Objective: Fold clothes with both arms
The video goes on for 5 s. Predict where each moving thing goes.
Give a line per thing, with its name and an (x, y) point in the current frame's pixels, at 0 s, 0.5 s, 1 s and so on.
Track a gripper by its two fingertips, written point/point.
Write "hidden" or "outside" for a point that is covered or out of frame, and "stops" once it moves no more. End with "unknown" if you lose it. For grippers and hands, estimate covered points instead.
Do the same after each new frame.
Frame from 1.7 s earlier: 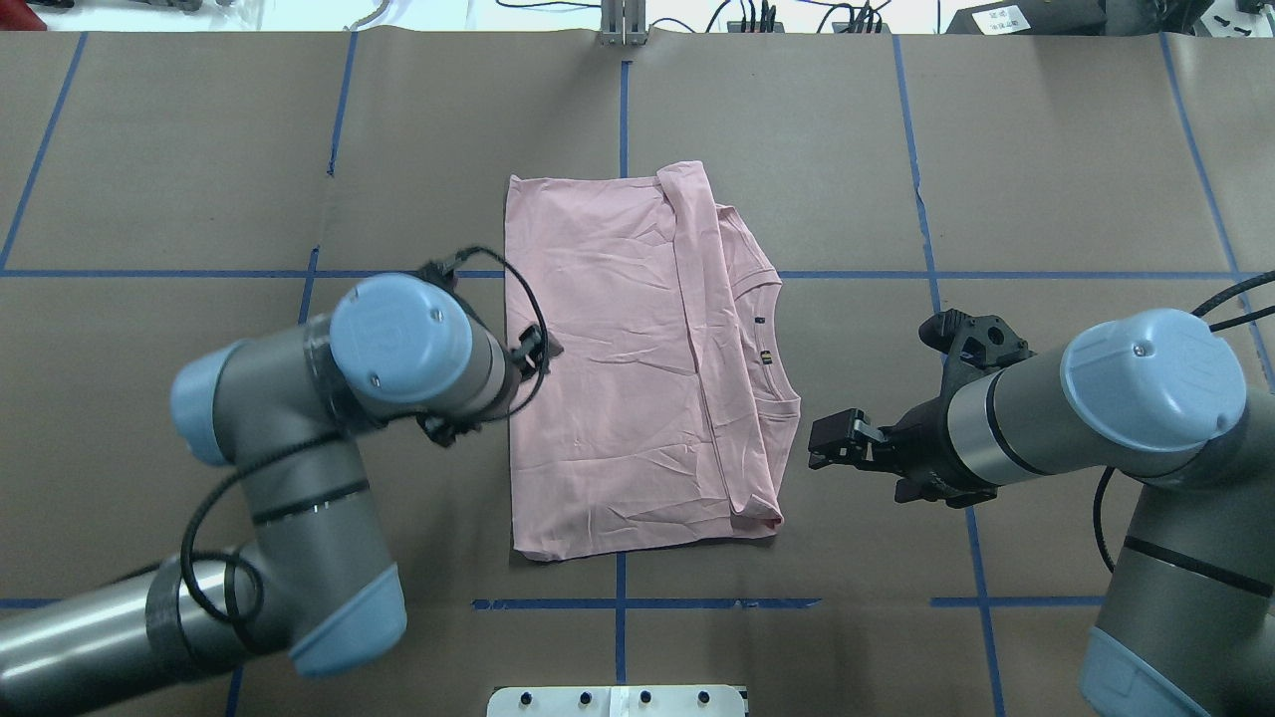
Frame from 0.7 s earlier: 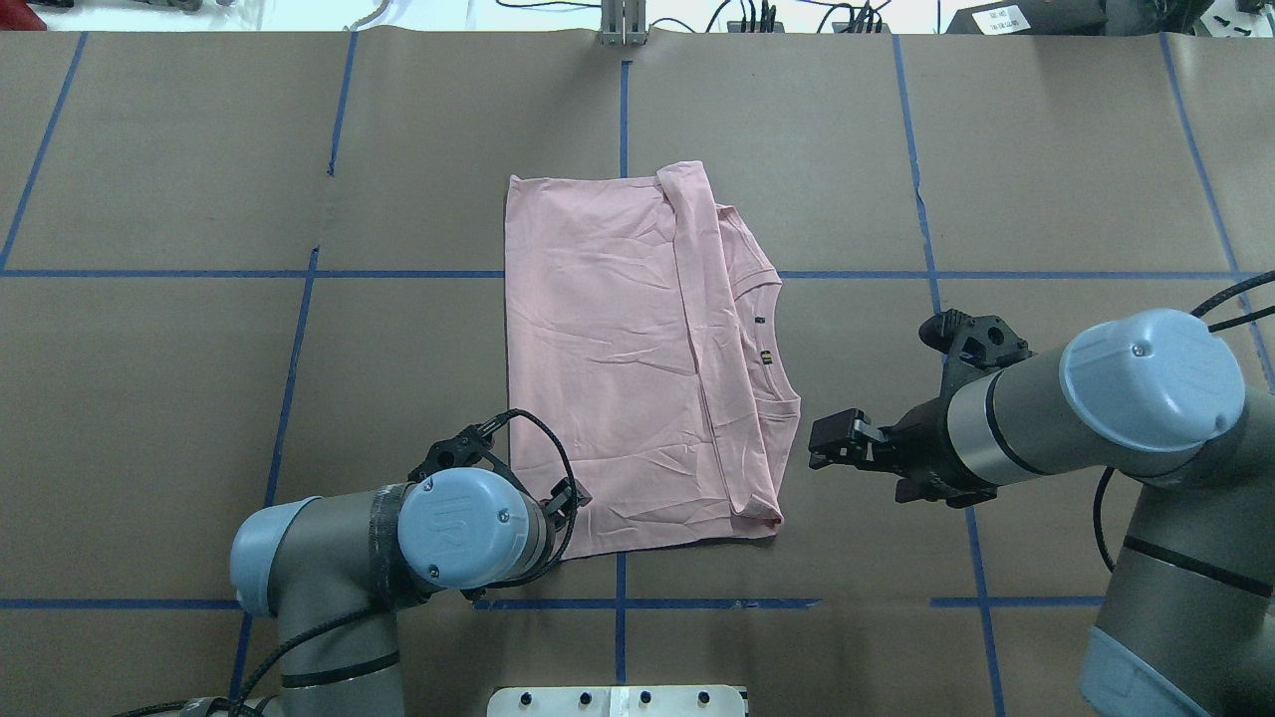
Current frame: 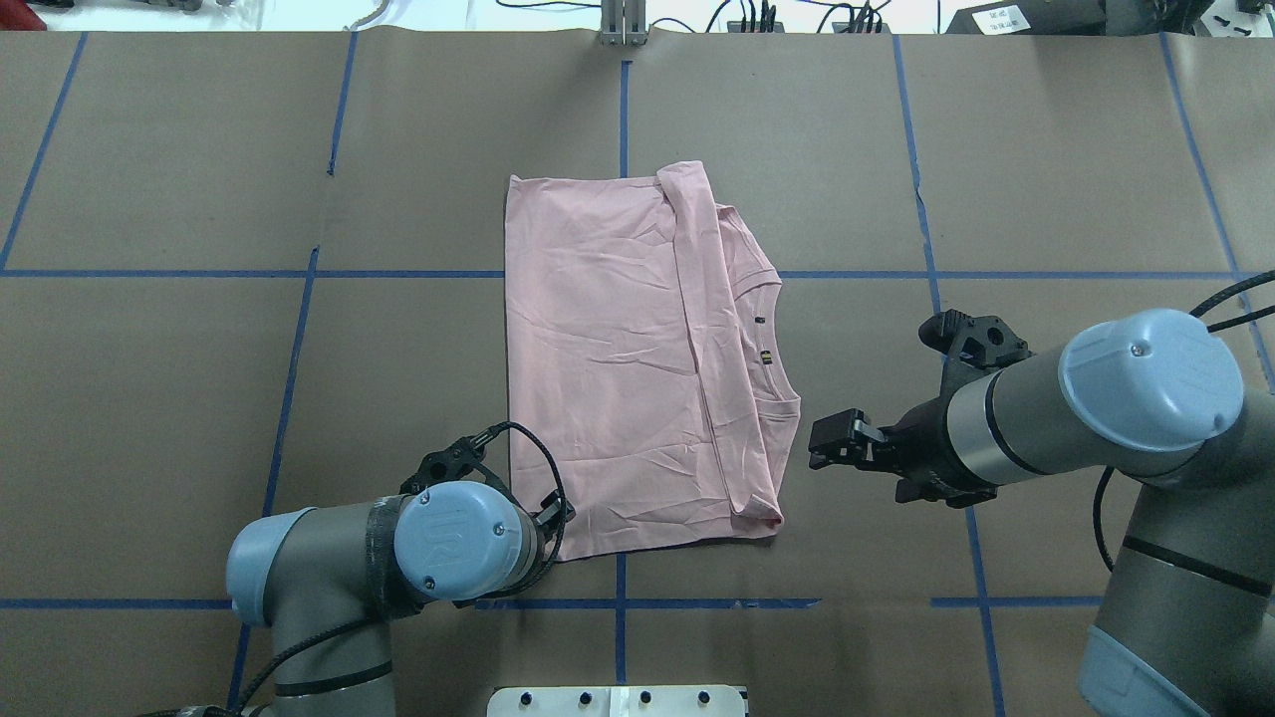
robot's left gripper: (498, 570)/(553, 524) (522, 554)/(531, 547) (528, 546)/(529, 546) (528, 538)/(529, 538) (528, 532)/(529, 531) (528, 527)/(528, 526) (528, 527)/(528, 526) (527, 527)/(528, 526) (527, 527)/(528, 527) (521, 531)/(522, 531) (483, 575)/(484, 574)
robot's right gripper: (815, 461)/(893, 491) (816, 459)/(895, 489) (809, 455)/(886, 489) (764, 457)/(834, 499) (739, 489)/(808, 527) (737, 490)/(804, 527) (739, 493)/(798, 525) (750, 502)/(779, 518) (755, 500)/(758, 502) (744, 493)/(747, 495) (738, 526)/(741, 528)

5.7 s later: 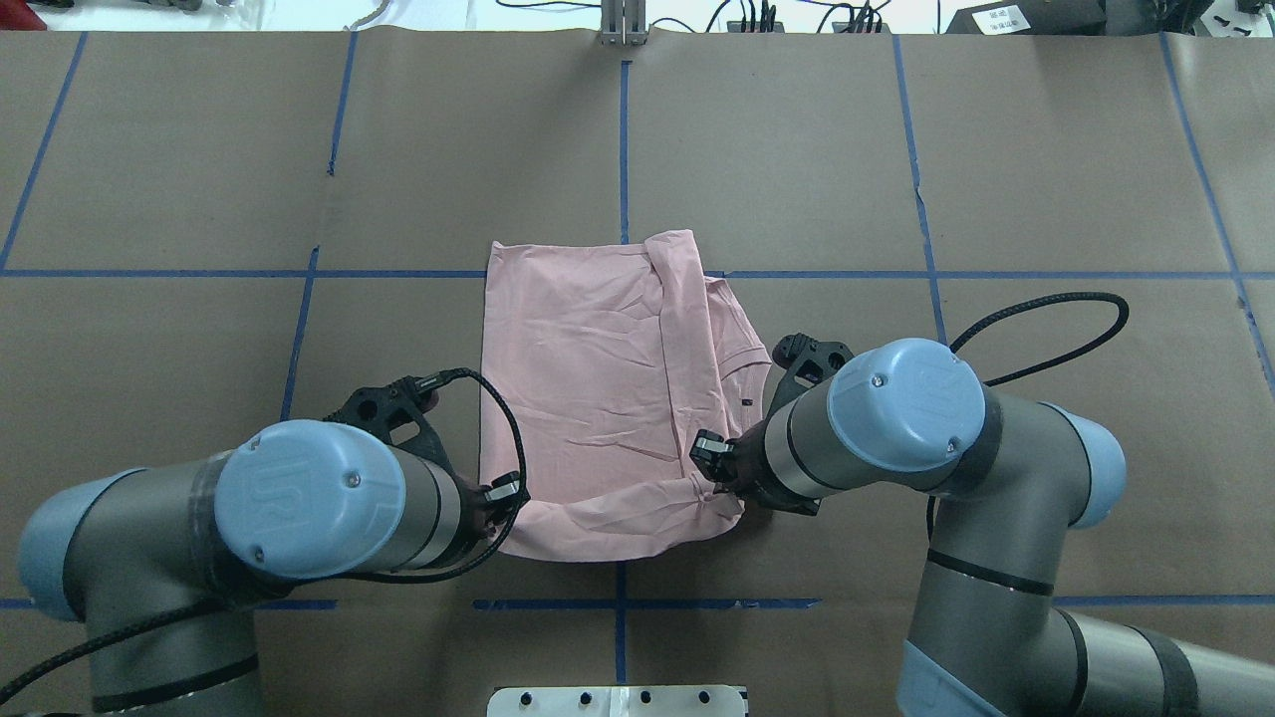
pink shirt: (616, 400) (617, 379) (619, 357) (617, 338) (614, 323) stops
robot's left gripper: (486, 524)/(487, 524) (490, 436)/(492, 435) (497, 379)/(498, 379) (468, 236)/(477, 230) (402, 196)/(463, 161) (336, 149)/(405, 120) (100, 68)/(184, 67) outside outside outside outside
robot's right gripper: (721, 486)/(724, 488) (696, 390)/(700, 392) (693, 341)/(696, 343) (677, 225)/(685, 230) (686, 158)/(739, 192) (775, 101)/(840, 129) (1004, 88)/(1084, 87) (1273, 145)/outside outside outside outside

